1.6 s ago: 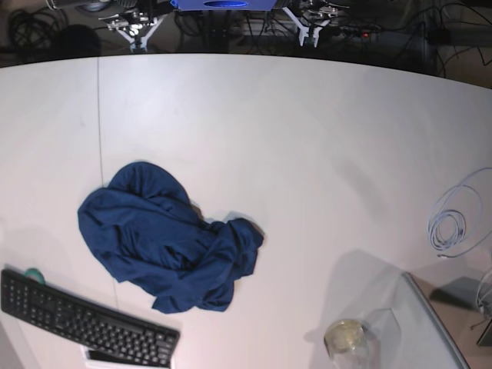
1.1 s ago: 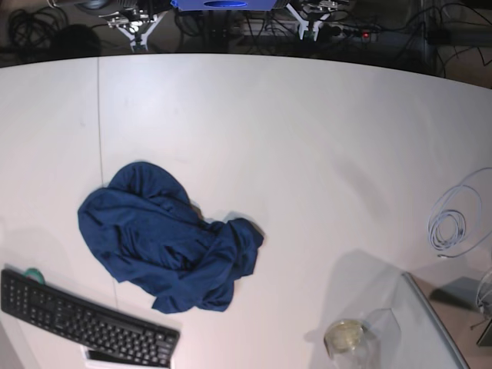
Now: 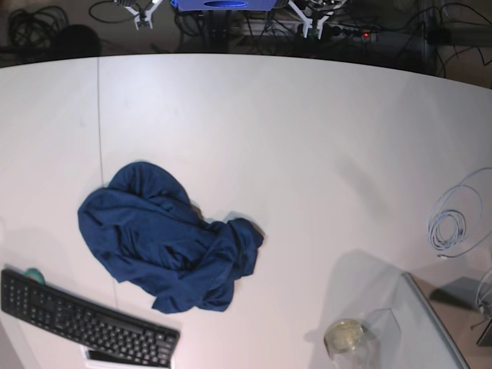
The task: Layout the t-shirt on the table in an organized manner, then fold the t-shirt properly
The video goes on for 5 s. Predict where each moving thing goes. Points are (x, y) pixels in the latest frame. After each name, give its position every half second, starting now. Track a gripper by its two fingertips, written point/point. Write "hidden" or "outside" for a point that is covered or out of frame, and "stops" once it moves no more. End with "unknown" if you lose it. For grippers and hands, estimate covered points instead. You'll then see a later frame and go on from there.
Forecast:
robot's left gripper: (304, 4)/(304, 4) (313, 5)/(294, 2) outside outside (341, 5)/(341, 5) (328, 115)/(328, 115) (309, 167)/(309, 167) (303, 173)/(294, 172) (179, 204)/(178, 203) (175, 179)/(175, 179) (223, 165)/(223, 165)
robot's right gripper: outside outside outside outside (95, 14)/(95, 14) (73, 133)/(72, 133) (90, 254)/(65, 254) (115, 244)/(90, 245) (72, 234)/(51, 234) (64, 221)/(44, 220) (77, 223)/(67, 223)

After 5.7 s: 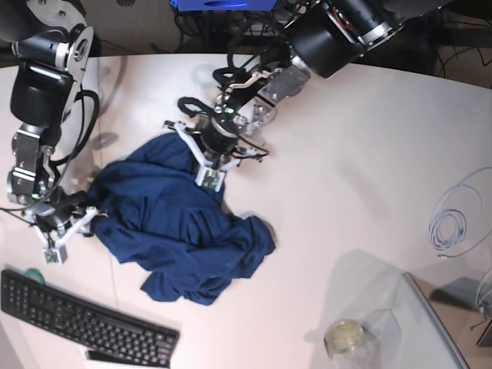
dark blue t-shirt: (177, 223) (191, 208) (203, 195) (203, 195) (199, 194) (198, 193) (198, 193) (198, 193) (208, 225) (217, 258) (227, 291)
robot's left gripper: (197, 169)/(197, 169) (253, 170)/(253, 170) (280, 145)/(280, 145) (286, 145)/(286, 145) (294, 157)/(283, 154) (290, 255)/(256, 240) (235, 247)/(208, 218) (210, 241)/(208, 239) (231, 319)/(229, 318) (322, 361)/(319, 360) (173, 362)/(170, 360)
robot's right gripper: (87, 237)/(72, 236) (121, 216)/(97, 223) (148, 191)/(123, 198) (138, 200)/(136, 201) (112, 194)/(111, 195) (110, 186)/(109, 186) (108, 184)/(107, 185) (108, 186)/(107, 186) (104, 228)/(103, 229) (243, 173)/(242, 173) (168, 206)/(167, 206)

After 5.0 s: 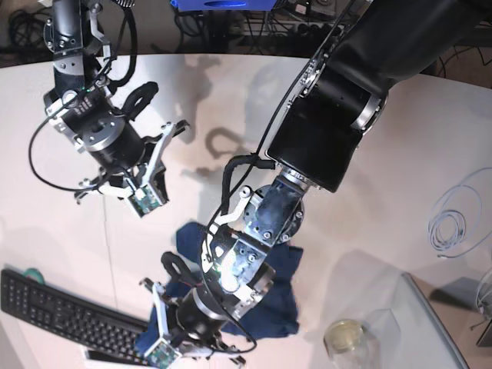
dark blue t-shirt: (227, 291) (204, 259) (200, 251) (199, 250) (198, 250) (197, 249) (196, 247) (196, 245) (195, 245) (198, 250) (197, 253)
robot's left gripper: (173, 362)/(170, 360) (120, 239)/(119, 237) (126, 248)/(100, 198) (287, 256)/(258, 242) (383, 178)/(383, 178) (386, 169)/(386, 169) (379, 169)/(379, 169) (294, 195)/(294, 195) (382, 169)/(382, 168) (397, 162)/(397, 162) (349, 175)/(349, 175)
robot's right gripper: (168, 206)/(167, 206) (117, 180)/(116, 180) (113, 171)/(113, 171) (161, 212)/(129, 227) (206, 229)/(176, 247) (187, 225)/(185, 227) (182, 232)/(181, 232) (128, 220)/(128, 220) (190, 216)/(161, 231) (180, 212)/(179, 213) (138, 225)/(137, 225)

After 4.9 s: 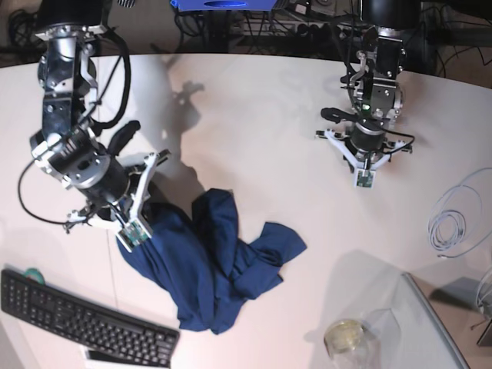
dark blue t-shirt: (201, 257) (177, 238) (161, 218) (160, 217) (160, 217) (160, 216) (164, 212) (177, 197) (191, 183) (201, 171) (200, 171)
robot's left gripper: (360, 169)/(360, 168) (294, 205)/(293, 205) (218, 217)/(218, 217) (361, 201)/(361, 201) (409, 149)/(409, 149) (408, 149)/(408, 149) (412, 162)/(412, 162) (434, 170)/(434, 170) (421, 166)/(421, 166) (436, 138)/(436, 138) (447, 133)/(447, 134)
robot's right gripper: (149, 229)/(148, 230) (53, 207)/(52, 208) (48, 135)/(41, 137) (89, 224)/(59, 233) (156, 242)/(129, 254) (144, 248)/(142, 249) (185, 237)/(184, 238) (293, 107)/(293, 107) (207, 175)/(187, 198) (225, 223)/(202, 234) (216, 241)/(214, 242)

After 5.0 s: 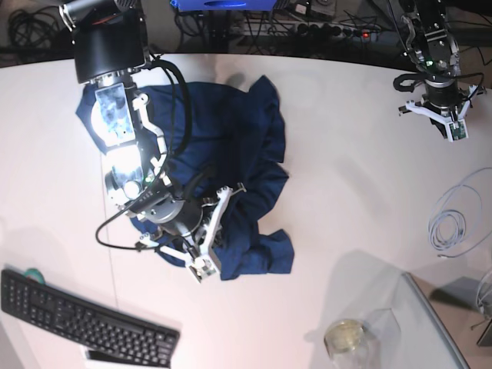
dark blue t-shirt: (200, 171) (205, 167) (209, 164) (212, 164) (213, 166) stops
robot's left gripper: (447, 133)/(447, 134) (459, 138)/(459, 138) (428, 143)/(428, 143) (303, 166)/(303, 166) (320, 156)/(320, 156) (303, 205)/(303, 205) (185, 159)/(181, 154) (172, 152)/(155, 124) (380, 149)/(380, 149) (383, 152)/(383, 152) (384, 151)/(384, 151)
robot's right gripper: (216, 241)/(214, 242) (358, 169)/(357, 172) (344, 131)/(328, 164) (140, 214)/(110, 224) (114, 143)/(92, 148) (116, 143)/(94, 148) (47, 157)/(26, 158) (45, 129)/(24, 132) (121, 131)/(97, 139) (152, 115)/(129, 127) (165, 103)/(143, 115)

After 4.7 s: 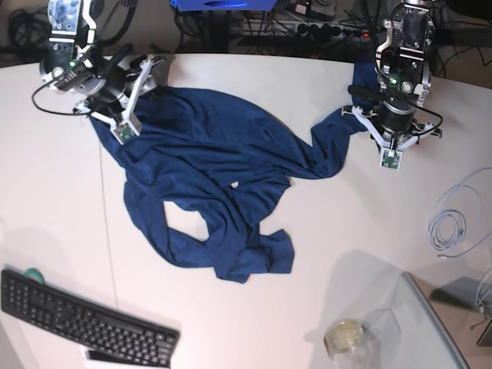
dark blue t-shirt: (217, 165) (217, 165) (216, 163) (215, 160) (214, 159) (219, 167) (211, 176) (205, 182) (201, 186) (196, 190) (195, 191)
robot's left gripper: (384, 151)/(384, 151) (384, 151)/(384, 151) (387, 160)/(387, 160) (388, 179)/(388, 179) (406, 176)/(406, 176) (389, 169)/(389, 169) (393, 168)/(392, 168) (393, 167)/(393, 167) (395, 178)/(395, 178) (394, 178)/(394, 178) (394, 160)/(394, 160)
robot's right gripper: (156, 103)/(135, 113) (183, 106)/(164, 118) (164, 91)/(163, 92) (141, 85)/(114, 100) (135, 143)/(135, 143) (134, 143)/(134, 143) (110, 165)/(110, 165) (88, 206)/(88, 206) (87, 229)/(86, 229) (133, 168)/(132, 168) (134, 151)/(133, 151)

